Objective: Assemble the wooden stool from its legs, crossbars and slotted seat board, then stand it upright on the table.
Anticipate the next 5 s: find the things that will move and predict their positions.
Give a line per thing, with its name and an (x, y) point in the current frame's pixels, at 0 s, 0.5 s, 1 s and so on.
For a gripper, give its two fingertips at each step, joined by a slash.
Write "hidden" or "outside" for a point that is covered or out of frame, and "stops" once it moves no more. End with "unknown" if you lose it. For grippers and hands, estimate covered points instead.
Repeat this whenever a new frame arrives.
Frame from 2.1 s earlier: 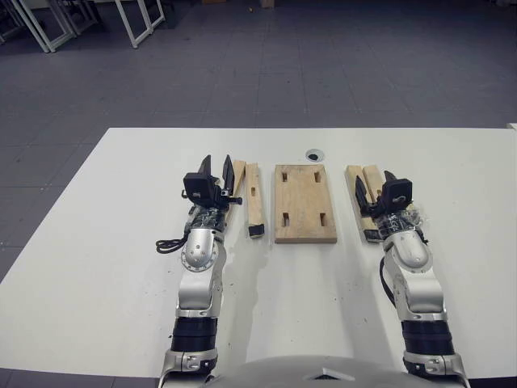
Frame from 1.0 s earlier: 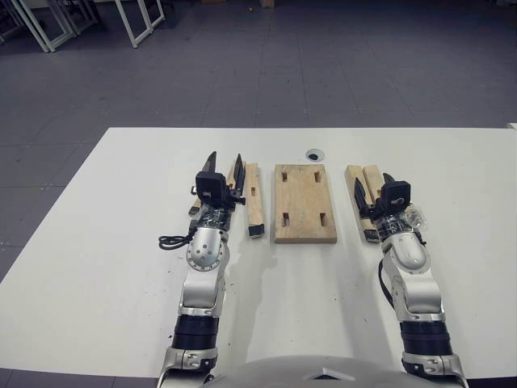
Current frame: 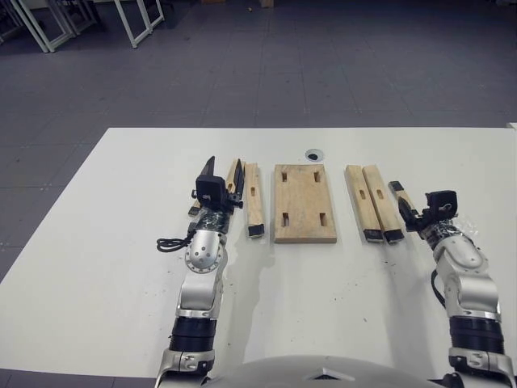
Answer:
short black-tipped crossbar: (406, 204) (406, 204) (366, 188) (298, 173) (269, 178) (223, 158) (215, 158) (216, 168) stops
left gripper: (214, 156)/(239, 158) (215, 159)/(240, 162) (240, 166)/(258, 166) (269, 168)/(282, 165) (243, 153)/(259, 153) (197, 133)/(211, 135) (198, 134)/(208, 137) (206, 147)/(215, 151) (209, 148)/(218, 154) (203, 118)/(216, 118) (201, 150)/(218, 149)
right gripper: (400, 197)/(427, 194) (402, 214)/(427, 209) (369, 202)/(380, 197) (312, 192)/(320, 181) (306, 206)/(314, 193) (314, 215)/(324, 198) (318, 220)/(330, 203) stops

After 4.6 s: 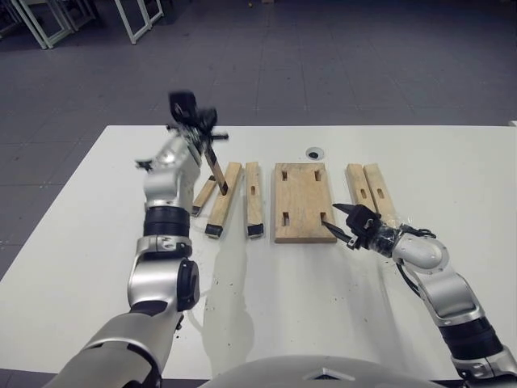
slotted wooden seat board: (305, 203) (305, 203) (305, 203) (305, 203) (305, 203) (305, 203) (305, 203) (305, 203) (291, 218) (269, 236) (265, 236)
long wooden leg: (225, 200) (225, 200) (225, 200) (266, 179) (306, 158) (339, 142) (363, 131) (395, 112) (385, 130) (355, 162) (329, 174)
short black-tipped crossbar: (217, 171) (217, 171) (217, 171) (244, 146) (272, 121) (294, 103) (326, 88) (372, 66) (359, 91) (323, 140) (296, 161)
left gripper: (201, 110)/(215, 109) (201, 160)/(219, 159) (200, 210)/(224, 209) (228, 203)/(248, 204) (255, 196)/(273, 199) (277, 191)/(292, 196) (267, 189)/(284, 196) (262, 193)/(278, 203) (261, 218)/(271, 234) (237, 225)/(243, 243) (233, 219)/(236, 239)
right gripper: (322, 221)/(332, 205) (321, 223)/(332, 207) (321, 225)/(331, 209) (319, 200)/(329, 192) (318, 176)/(328, 176) (313, 158)/(324, 163) (324, 145)/(338, 145) (356, 118)/(369, 120) (347, 141)/(360, 140) (324, 180)/(338, 174) (306, 195)/(320, 185)

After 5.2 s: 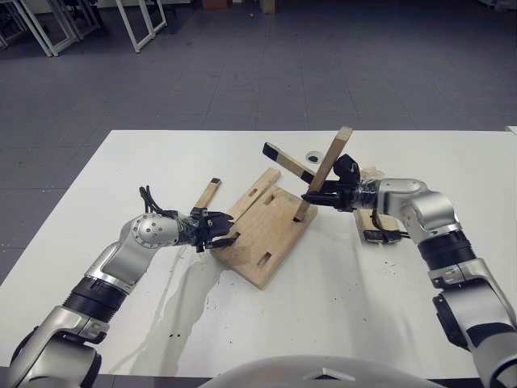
slotted wooden seat board: (266, 236) (269, 225) (273, 219) (272, 217) (272, 217) (272, 217) (272, 217) (278, 223) (307, 224) (328, 217) (332, 215)
long wooden leg: (323, 174) (320, 167) (332, 162) (332, 162) (332, 162) (332, 162) (332, 162) (333, 159) (337, 147) (334, 136) (333, 134)
long wooden leg: (248, 200) (247, 198) (245, 194) (243, 193) (243, 193) (243, 193) (245, 196) (236, 194) stops
long wooden leg: (364, 203) (364, 203) (364, 203) (364, 203) (364, 203) (364, 203) (365, 203) (362, 204) (361, 204) (371, 199) (374, 198)
long wooden leg: (382, 204) (382, 204) (382, 204) (382, 204) (382, 204) (382, 204) (382, 204) (381, 204) (405, 83) (348, 67) (287, 120)
short black-tipped crossbar: (290, 163) (288, 158) (301, 150) (302, 149) (302, 149) (302, 149) (301, 150) (301, 150) (304, 149) (307, 147) (308, 146)
left gripper: (233, 217)/(237, 238) (242, 214)/(249, 232) (262, 220)/(270, 240) (259, 216)/(268, 236) (254, 210)/(265, 228) (238, 192)/(251, 209) (205, 202)/(219, 215) (229, 216)/(234, 232) (273, 232)/(278, 253) (288, 211)/(299, 229) (281, 163)/(292, 165)
right gripper: (301, 196)/(315, 184) (301, 189)/(314, 176) (319, 182)/(333, 172) (360, 164)/(374, 157) (381, 114)/(396, 113) (396, 120)/(419, 124) (366, 232)/(383, 224) (375, 226)/(396, 223) (396, 129)/(421, 133) (359, 126)/(379, 125) (330, 182)/(342, 171)

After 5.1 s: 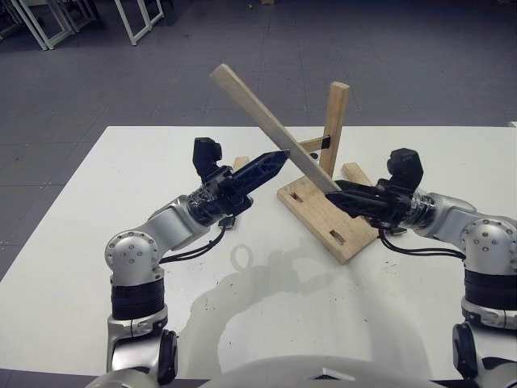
slotted wooden seat board: (332, 215) (332, 215) (332, 215) (333, 215) (336, 214) (341, 213) (342, 213) (342, 213) (342, 216) (335, 221) (314, 217)
long wooden leg: (333, 134) (333, 134) (333, 134) (332, 134) (334, 134) (342, 134) (345, 134) (348, 134) (349, 137) (344, 139) (319, 135)
long wooden leg: (276, 133) (269, 142) (262, 148) (263, 154) (275, 160) (285, 158) (292, 155) (297, 154) (296, 156) (287, 158) (263, 156)
short black-tipped crossbar: (308, 146) (308, 146) (308, 146) (307, 147) (310, 147) (318, 146) (319, 147) (322, 149) (324, 152) (317, 155) (293, 151)
left gripper: (279, 153)/(290, 151) (271, 149)/(282, 148) (262, 148)/(277, 148) (261, 155)/(281, 158) (274, 161)/(291, 167) (288, 159)/(301, 169) (294, 158)/(306, 168) (297, 160)/(309, 169) (296, 161)/(307, 172) (289, 164)/(299, 175) (243, 189)/(255, 200)
right gripper: (326, 195)/(336, 181) (317, 208)/(323, 194) (320, 215)/(327, 200) (333, 221)/(345, 204) (333, 201)/(345, 183) (330, 124)/(344, 108) (312, 143)/(317, 129) (307, 154)/(306, 139) (309, 155)/(306, 141) (329, 116)/(330, 107) (347, 129)/(352, 124)

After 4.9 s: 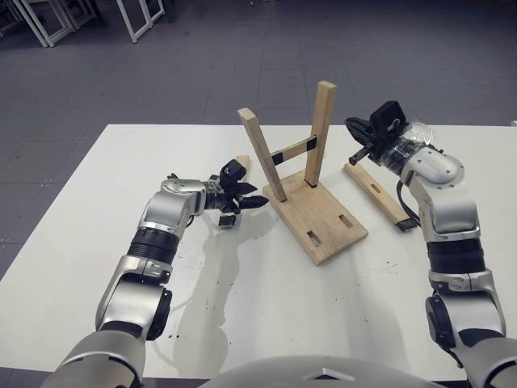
short black-tipped crossbar: (204, 196) (204, 196) (202, 195) (187, 24) (297, 69) (301, 50) (336, 97) (372, 145) (394, 173) (395, 172) (399, 173)
left gripper: (258, 188)/(269, 200) (186, 192)/(201, 199) (193, 203)/(202, 206) (170, 47)/(191, 58) (269, 90)/(285, 105) (252, 82)/(278, 100) (243, 96)/(266, 113) (233, 110)/(254, 125) (227, 119)/(246, 133) (224, 123)/(242, 136) (220, 129)/(239, 141)
right gripper: (346, 123)/(350, 118) (355, 152)/(359, 147) (350, 157)/(355, 152) (322, 95)/(334, 95) (301, 23)/(326, 19) (321, 4)/(339, 0) (348, 64)/(364, 58) (375, 123)/(388, 116) (393, 142)/(406, 133) (395, 74)/(415, 69) (395, 91)/(415, 87)

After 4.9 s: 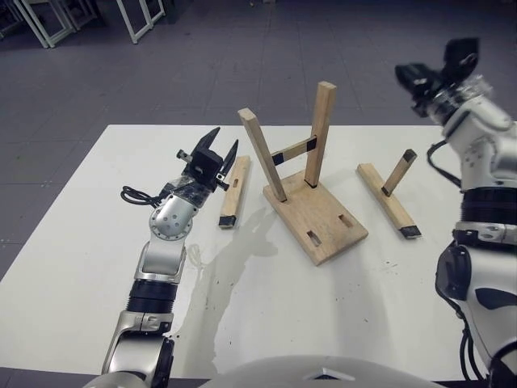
slotted wooden seat board: (314, 217) (314, 217) (314, 217) (314, 217) (314, 217) (314, 217) (314, 217) (314, 217) (314, 217) (310, 212) (301, 202)
long wooden leg: (319, 135) (319, 135) (319, 135) (319, 135) (319, 135) (319, 135) (319, 135) (319, 135) (319, 135) (317, 132) (308, 126)
long wooden leg: (389, 201) (387, 200) (393, 196) (403, 173) (371, 12) (331, 30) (291, 48) (258, 74) (271, 144) (291, 196) (289, 193)
long wooden leg: (263, 156) (263, 156) (263, 156) (263, 156) (263, 156) (263, 156) (263, 156) (263, 156) (263, 156) (261, 151) (254, 142)
short black-tipped crossbar: (293, 151) (293, 151) (293, 151) (293, 151) (293, 151) (293, 151) (293, 151) (293, 151) (293, 151) (291, 147) (283, 140)
short black-tipped crossbar: (398, 173) (402, 172) (418, 191) (435, 162) hidden hidden hidden (301, 29) (314, 118) (330, 181) (327, 182)
left gripper: (220, 127)/(238, 139) (222, 136)/(240, 147) (224, 141)/(242, 151) (176, 98)/(201, 106) (287, 61)/(300, 57) (280, 55)/(294, 53) (274, 50)/(289, 49) (271, 62)/(286, 63) (286, 147)/(301, 151) (295, 195)/(313, 206) (290, 193)/(306, 206)
right gripper: (396, 69)/(415, 65) (393, 178)/(415, 174) (385, 217)/(412, 212) (402, 195)/(422, 192) (368, 56)/(404, 52) (346, 80)/(376, 68) (324, 104)/(347, 85) (319, 142)/(336, 118) (360, 204)/(371, 186) (357, 215)/(367, 200) (350, 215)/(360, 199)

